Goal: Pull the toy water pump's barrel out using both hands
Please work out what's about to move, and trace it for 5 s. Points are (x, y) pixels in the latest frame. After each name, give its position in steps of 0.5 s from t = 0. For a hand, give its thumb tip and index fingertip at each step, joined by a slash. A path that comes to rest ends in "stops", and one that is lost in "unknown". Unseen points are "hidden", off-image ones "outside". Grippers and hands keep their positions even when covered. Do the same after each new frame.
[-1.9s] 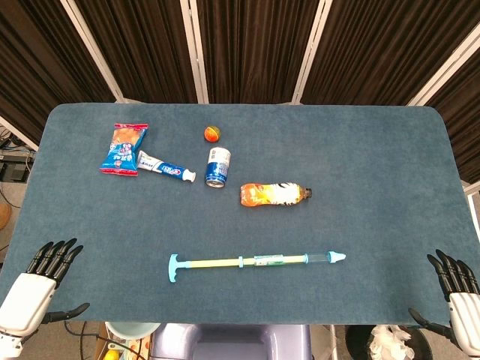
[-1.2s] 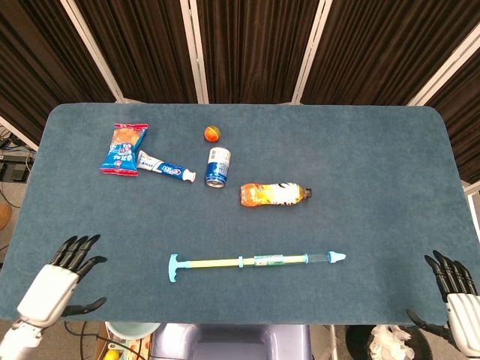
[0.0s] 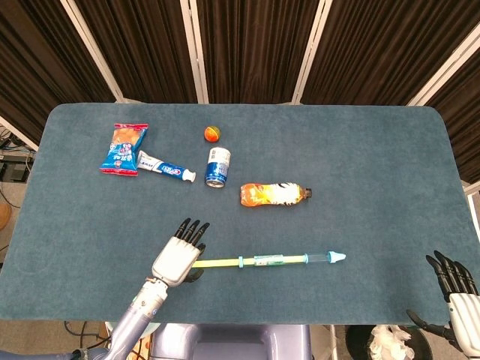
blue and yellow toy water pump: (256, 261) (256, 261) (256, 261) (259, 257) (259, 248) (267, 256) (273, 259) (278, 262) (281, 264) stops
left robot hand: (203, 270)/(204, 248) (202, 270)/(203, 250) (203, 272)/(204, 251) (204, 272)/(205, 253) (212, 273)/(215, 256) (220, 278)/(224, 261) (223, 280)/(226, 263) (226, 283)/(229, 265) (228, 285)/(231, 268) (229, 287)/(233, 269) (229, 289)/(233, 271)
right robot hand: (407, 310)/(427, 256) (409, 310)/(428, 256) (409, 310)/(430, 256) (407, 310)/(427, 256) (397, 303)/(412, 251) (373, 286)/(382, 243) (351, 274)/(358, 238) (335, 266)/(339, 240) (331, 263)/(336, 238) (335, 256)/(339, 236) (339, 255)/(342, 236)

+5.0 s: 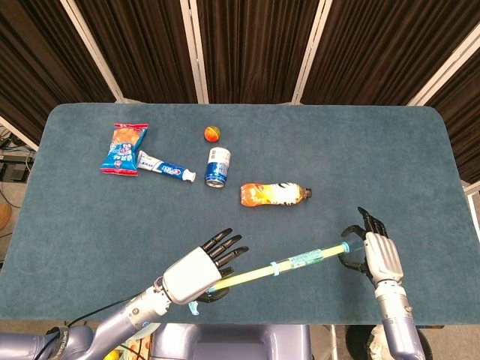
blue and yellow toy water pump: (284, 265) (283, 265) (283, 263) (284, 263) (282, 262) (283, 262) (283, 262) (287, 262) (294, 262) (297, 258) (298, 255)
left robot hand: (229, 289)/(233, 271) (227, 288)/(230, 270) (227, 286)/(229, 268) (228, 286)/(230, 268) (227, 285)/(229, 267) (227, 286)/(230, 268) (227, 286)/(230, 268) (227, 287)/(229, 269) (226, 290)/(229, 272) (219, 288)/(222, 270) (211, 286)/(214, 268)
right robot hand: (339, 255)/(342, 236) (347, 253)/(350, 228) (355, 249)/(359, 228) (355, 249)/(360, 223) (356, 247)/(361, 224) (355, 247)/(359, 229) (356, 246)/(359, 230) (363, 244)/(366, 227) (379, 241)/(382, 225) (392, 237)/(396, 221) (401, 234)/(406, 219)

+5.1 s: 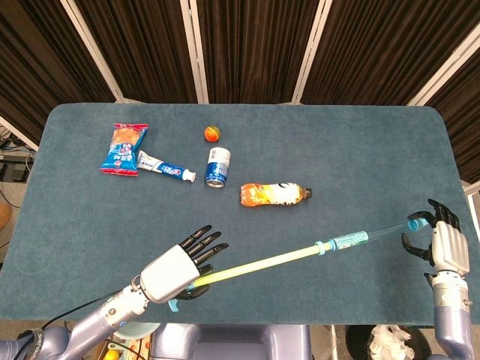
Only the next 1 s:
blue and yellow toy water pump: (299, 254) (298, 252) (290, 250)
left robot hand: (209, 286)/(212, 268) (205, 285)/(208, 267) (193, 287)/(214, 251)
right robot hand: (403, 234)/(408, 218) (406, 235)/(411, 220) (402, 243)/(418, 211)

